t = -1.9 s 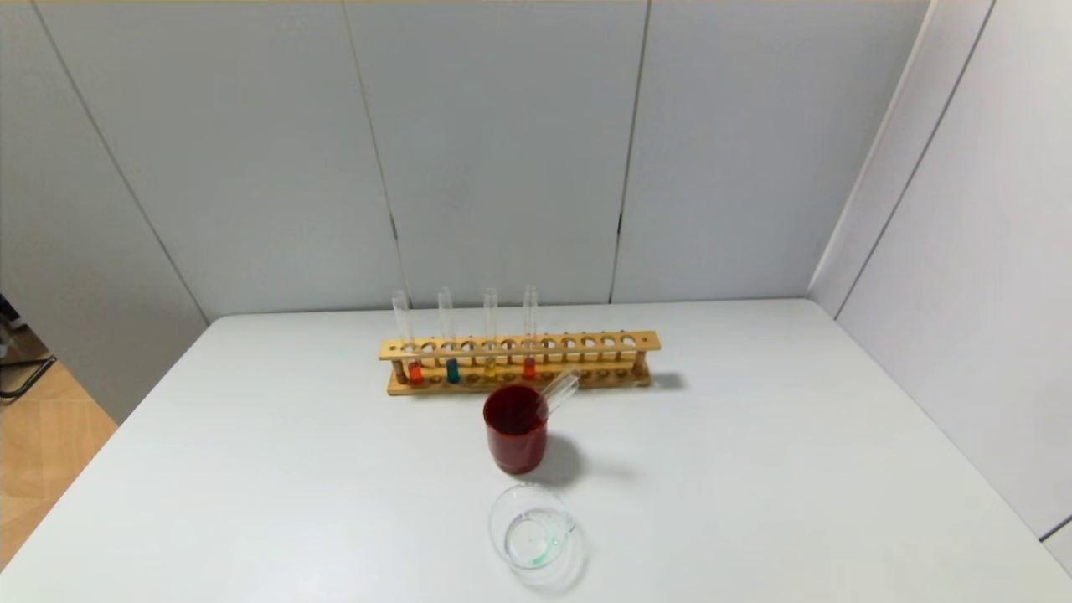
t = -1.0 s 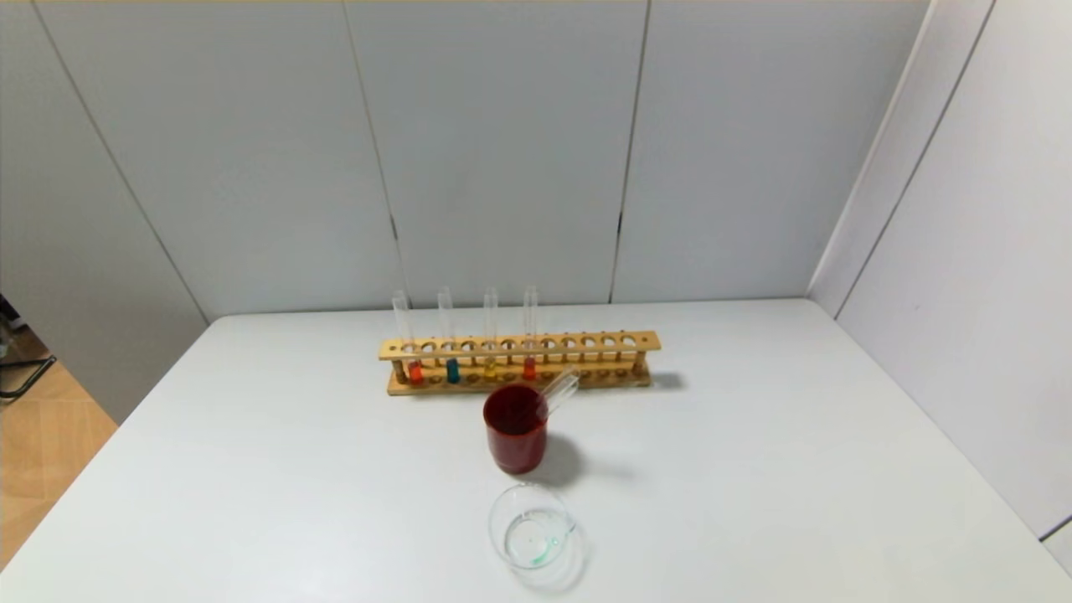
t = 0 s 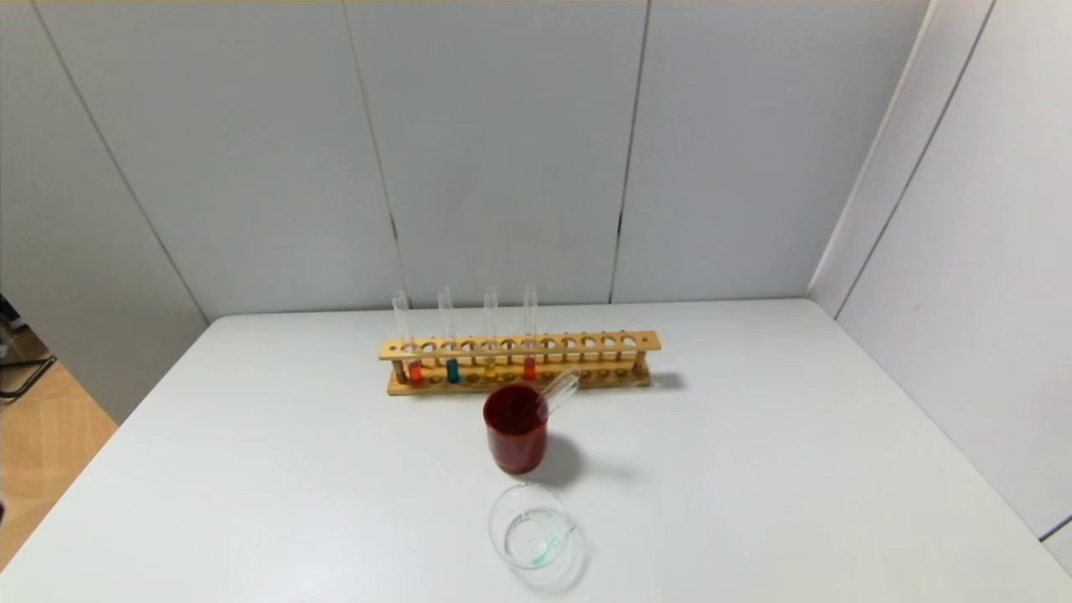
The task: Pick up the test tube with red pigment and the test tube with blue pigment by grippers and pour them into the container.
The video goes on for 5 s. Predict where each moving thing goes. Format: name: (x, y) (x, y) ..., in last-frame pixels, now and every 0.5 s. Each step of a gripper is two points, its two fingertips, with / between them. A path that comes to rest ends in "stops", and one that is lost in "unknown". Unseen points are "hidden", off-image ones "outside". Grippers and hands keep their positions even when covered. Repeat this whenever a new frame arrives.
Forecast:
test tube with red pigment: (407, 337) (407, 337) (407, 337) (407, 337) (407, 337) (407, 337) (407, 337) (407, 337) (407, 337) (403, 324) (397, 304)
robot's left gripper: outside (97, 190)/(198, 201) (261, 228)/(337, 240) (306, 281)/(374, 296) (336, 308)/(398, 322) (355, 321)/(414, 333) (366, 322)/(423, 334) (374, 323)/(429, 334) (383, 323)/(426, 332) (402, 325)/(410, 327) (394, 300)/(403, 302)

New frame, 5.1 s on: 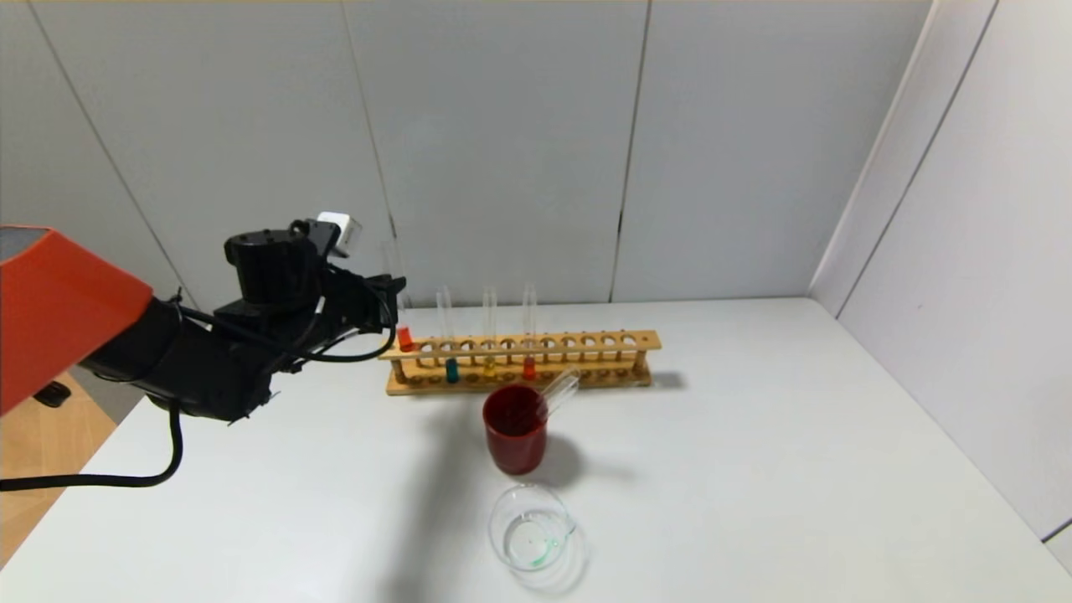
test tube with red pigment: (395, 298) (359, 258) (308, 326) (273, 389) hidden hidden hidden hidden (419, 466) (425, 469) (435, 469)
robot's left gripper: (390, 280)/(399, 281) (353, 207)/(364, 209) (307, 311)/(321, 318) (275, 399)/(288, 411) (321, 404)/(331, 418) (375, 415)/(383, 429) (424, 439)/(429, 453) (435, 455)/(438, 470) (439, 459)/(440, 474) (447, 466)/(445, 480) (456, 466)/(454, 480)

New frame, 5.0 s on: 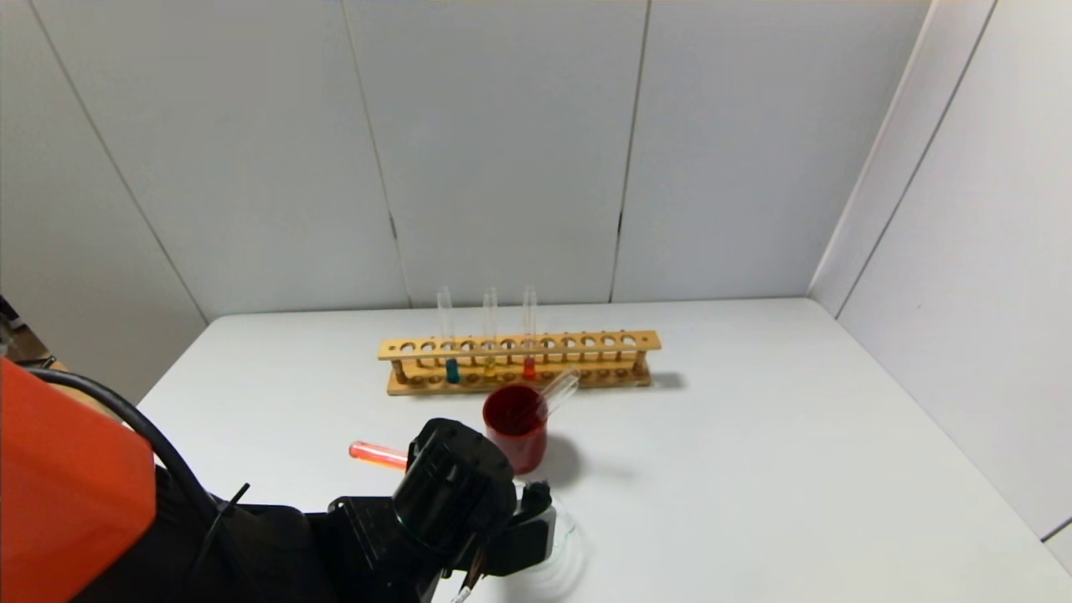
test tube with red pigment: (435, 469) (444, 464) (442, 462) (446, 460) (450, 459) (456, 459) (456, 461) (459, 462) stops
robot's left gripper: (456, 466)/(454, 480) (461, 462)/(458, 475) (457, 459)/(453, 472) (461, 460)/(458, 473) (464, 461)/(459, 473) (469, 465)/(463, 477) (471, 469)/(465, 481) (473, 473)/(467, 485) stops

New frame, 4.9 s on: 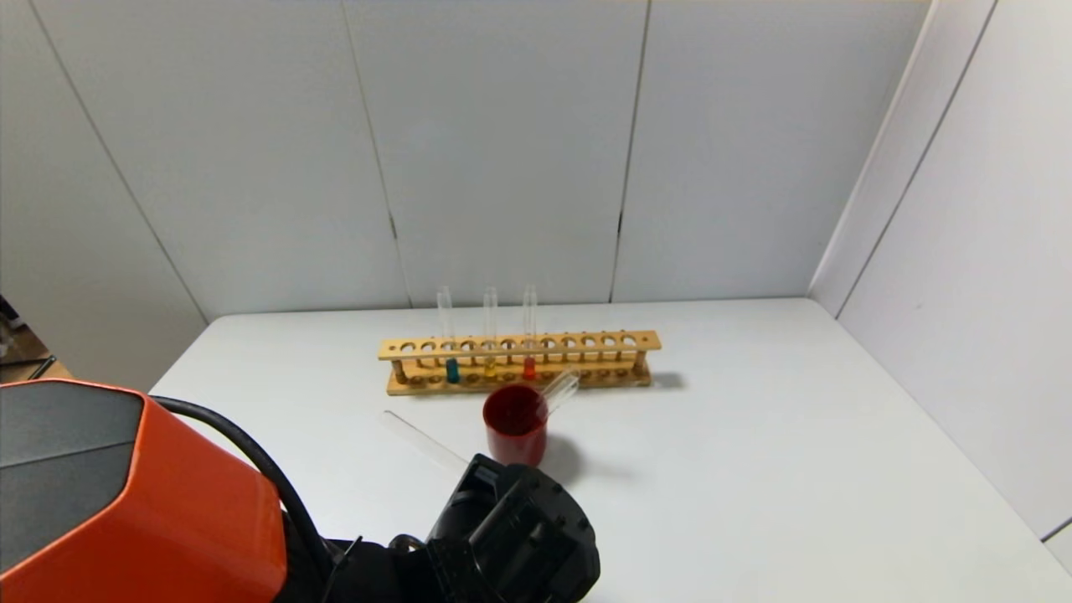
test tube with red pigment: (464, 464) (466, 473) hidden hidden hidden hidden hidden hidden hidden (541, 407) (541, 407)
robot's left gripper: (483, 472)/(476, 484) (478, 473)/(478, 486) (531, 376)/(543, 384) (508, 324)/(522, 328) (507, 324)/(520, 326) (523, 347)/(537, 349) (524, 358)/(537, 360) (523, 362)/(537, 365) (500, 360)/(559, 371) (473, 327)/(559, 342) (353, 287)/(453, 298)

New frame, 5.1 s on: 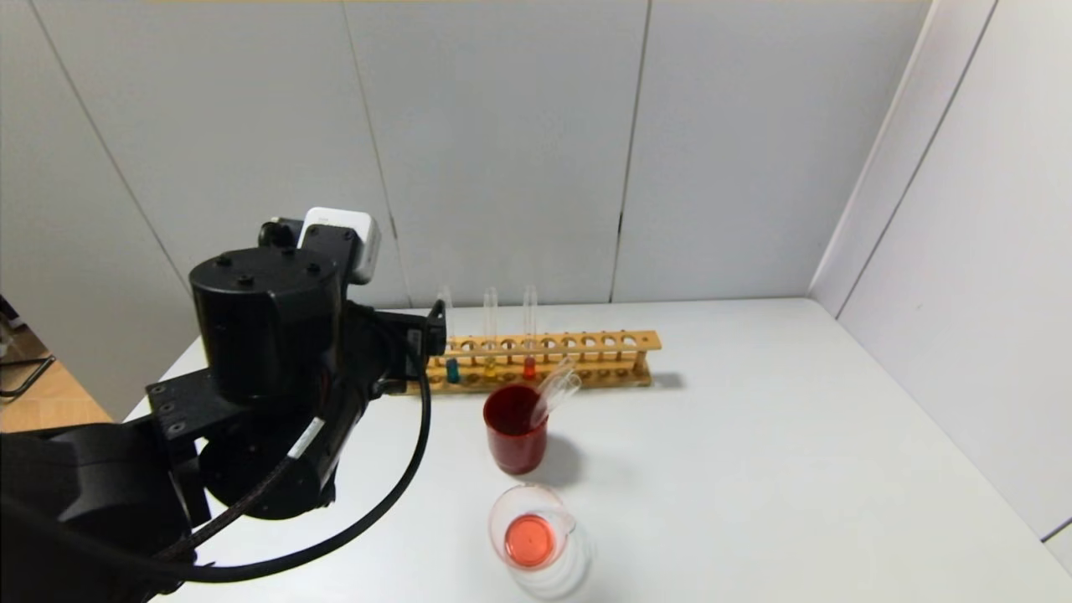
test tube with blue pigment: (449, 335) (449, 335) (449, 335) (449, 335) (449, 335) (449, 335) (449, 335) (447, 331) (437, 296) (407, 240) (348, 260)
robot's left gripper: (341, 296)/(442, 307) (325, 359)/(421, 363) (383, 346)/(463, 349) (398, 340)/(470, 342) (404, 332)/(471, 333) (405, 326)/(470, 326) (421, 329)/(467, 329) (440, 330)/(450, 330) (438, 301)/(448, 302) (413, 208)/(425, 209) (362, 205)/(377, 208)

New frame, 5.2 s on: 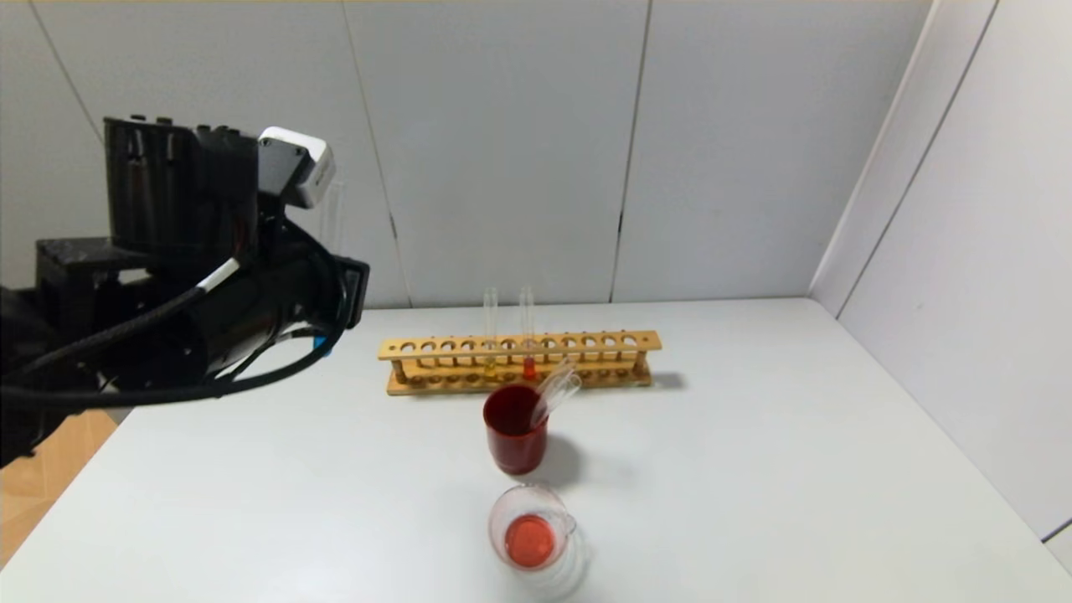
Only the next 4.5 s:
test tube with blue pigment: (325, 268) hidden hidden (425, 448) (429, 451) (439, 454) (440, 461) (441, 467) stops
robot's left gripper: (335, 255)/(350, 259) (351, 385)/(364, 394) (424, 422)/(433, 433) (437, 440)/(442, 452) (441, 446)/(444, 459) (452, 448)/(452, 461) (451, 468)/(450, 481) (454, 465)/(452, 477) (453, 463)/(451, 475) (460, 459)/(457, 471)

